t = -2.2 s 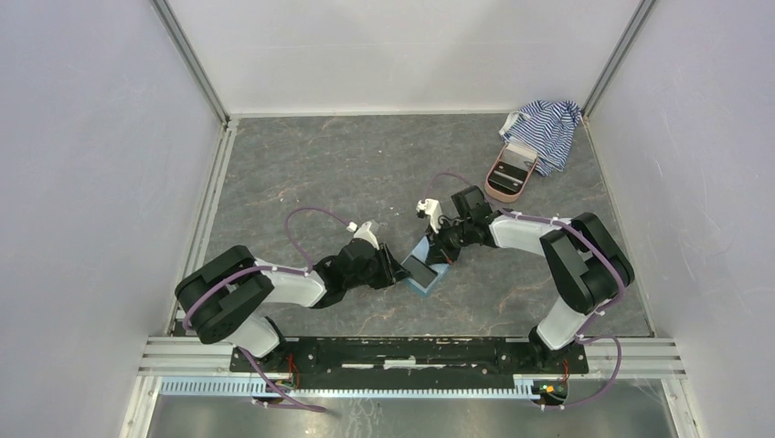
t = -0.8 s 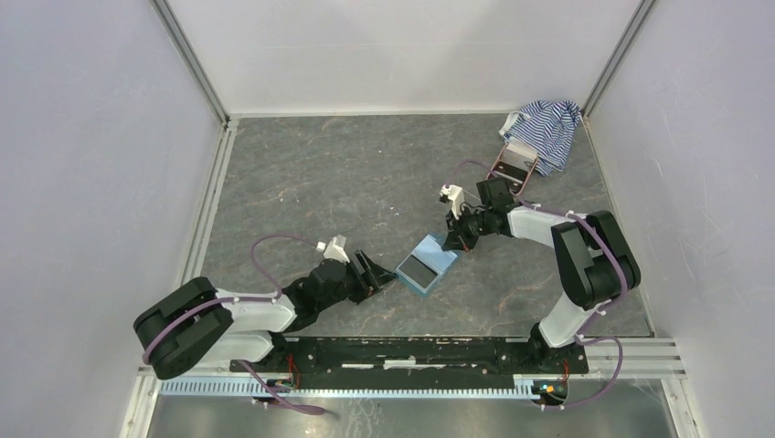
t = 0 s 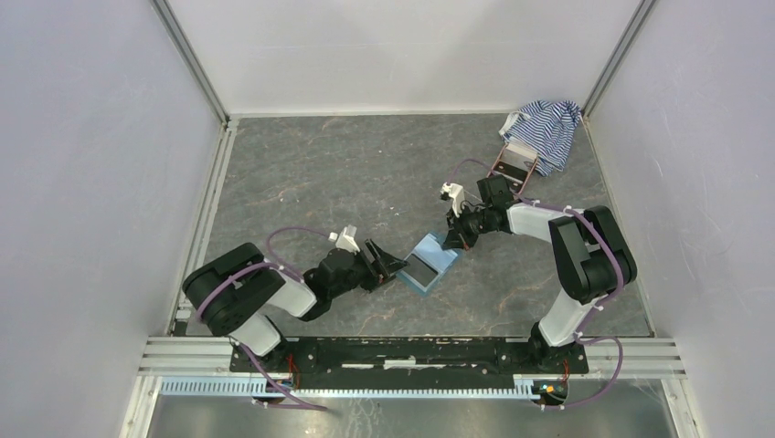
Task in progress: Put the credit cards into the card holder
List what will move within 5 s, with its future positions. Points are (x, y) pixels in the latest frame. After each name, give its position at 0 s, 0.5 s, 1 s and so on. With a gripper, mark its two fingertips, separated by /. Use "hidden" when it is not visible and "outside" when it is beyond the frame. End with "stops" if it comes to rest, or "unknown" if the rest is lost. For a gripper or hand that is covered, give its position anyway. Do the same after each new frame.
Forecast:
blue card holder: (427, 264) (431, 261) (438, 254) (440, 253) (441, 253) (441, 253) (441, 255) (438, 259) stops
robot's left gripper: (395, 274)/(407, 263) (403, 273)/(413, 265) (419, 253)/(426, 246) (422, 254)/(431, 247) stops
robot's right gripper: (443, 247)/(443, 247) (443, 246)/(443, 246) (443, 246)/(443, 246) (445, 245)/(445, 245) (446, 243)/(446, 243) (447, 248)/(447, 248) (441, 257)/(441, 257) (433, 265)/(433, 265) (438, 255)/(438, 255) (455, 243)/(456, 235) (450, 260)/(448, 247)

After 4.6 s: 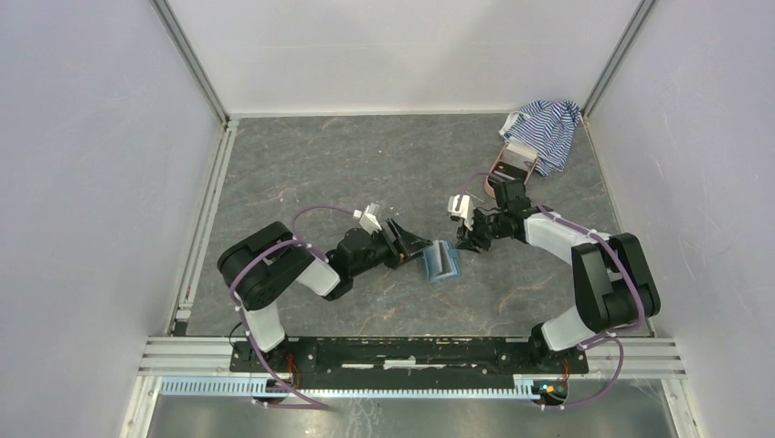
robot's right gripper: (456, 246)/(457, 238) (450, 261)/(448, 248) (452, 267)/(449, 255) (450, 261)/(450, 254) (456, 253)/(457, 245) (456, 253)/(458, 242) (451, 255)/(452, 246) (450, 253)/(450, 253) (450, 257)/(450, 257) (460, 264)/(460, 264) (460, 262)/(460, 262)

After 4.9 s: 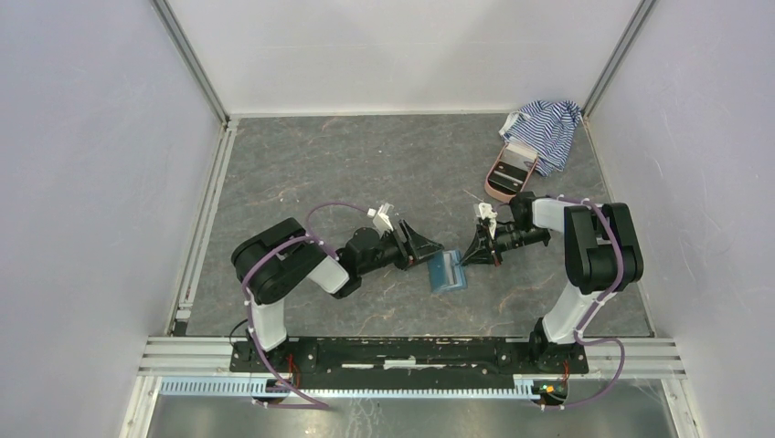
robot's left gripper: (433, 254)/(443, 247) (446, 255)/(455, 248) (448, 257)/(458, 251) (449, 257)/(458, 250) (451, 256)/(459, 250) (453, 253)/(461, 248) (459, 250)/(467, 244) (459, 251)/(468, 245) (458, 249)/(466, 243) (457, 223)/(467, 220) (409, 219)/(428, 224)
robot's right gripper: (460, 262)/(460, 262) (463, 260)/(463, 260) (467, 259)/(467, 259) (471, 259)/(471, 259) (471, 251)/(471, 251) (471, 251)/(471, 251) (471, 251)/(471, 251) (466, 260)/(466, 256) (473, 254)/(473, 229) (500, 220)/(518, 189) (470, 245)/(479, 231)

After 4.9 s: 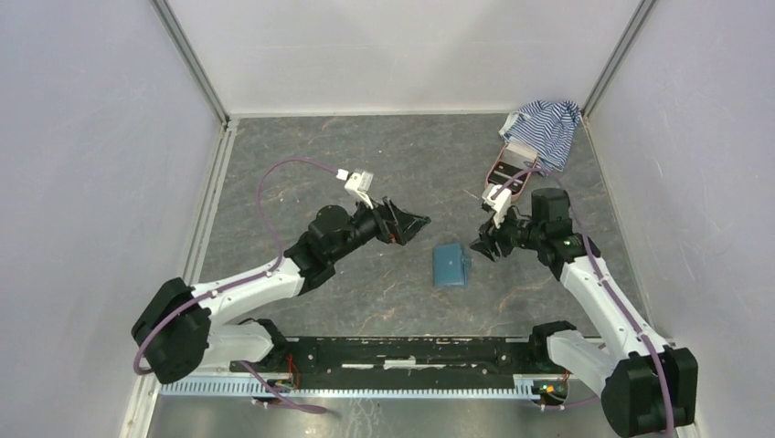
robot's left gripper: (408, 212)/(428, 218) (432, 265)/(440, 268) (439, 277)/(446, 279) (441, 276)/(448, 277) (438, 273)/(446, 274) (450, 265)/(457, 265) (444, 268)/(450, 268) (440, 268)/(447, 268) (425, 265)/(432, 264) stops
robot's right gripper: (470, 245)/(479, 229) (470, 265)/(481, 251) (464, 271)/(474, 252) (464, 263)/(474, 247) (462, 254)/(469, 240) (455, 262)/(460, 247) (457, 253)/(458, 252) (458, 254)/(459, 235) (455, 251)/(445, 233) (449, 260)/(444, 251) (449, 262)/(449, 261)

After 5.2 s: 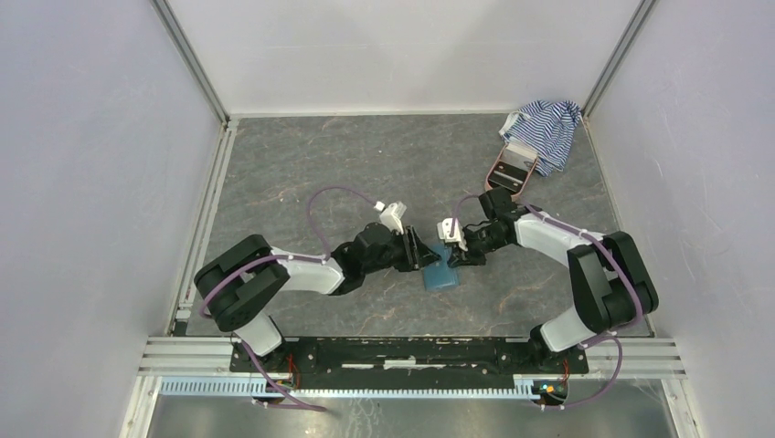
blue card holder: (440, 267) (442, 271) (447, 271) (452, 274) (457, 273) (462, 272) (464, 272) (465, 272) (463, 271) stops
robot's left gripper: (432, 257)/(439, 256) (434, 262)/(441, 262) (442, 261)/(448, 261) (441, 267)/(448, 268) (451, 271)/(458, 273) (458, 269)/(466, 271) (459, 268)/(467, 270) (463, 267)/(470, 268) (454, 266)/(462, 267) stops
robot's right gripper: (449, 263)/(449, 263) (454, 270)/(454, 270) (460, 272)/(460, 272) (465, 274)/(465, 274) (467, 273)/(467, 273) (474, 271)/(474, 271) (477, 271)/(477, 271) (478, 273)/(478, 273) (476, 269)/(476, 267) (474, 268)/(473, 264) (471, 262)/(471, 260)

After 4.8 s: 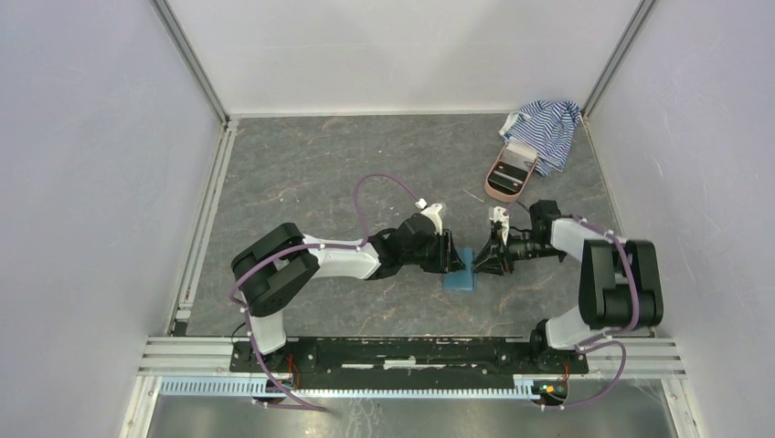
robot's right gripper: (471, 268)/(472, 263) (472, 258)/(474, 254) (476, 252)/(479, 244) (482, 253)/(486, 244) (477, 259)/(482, 248) (475, 265)/(480, 255) (477, 258)/(477, 257) (475, 257)/(475, 257) (471, 265)/(471, 265) stops

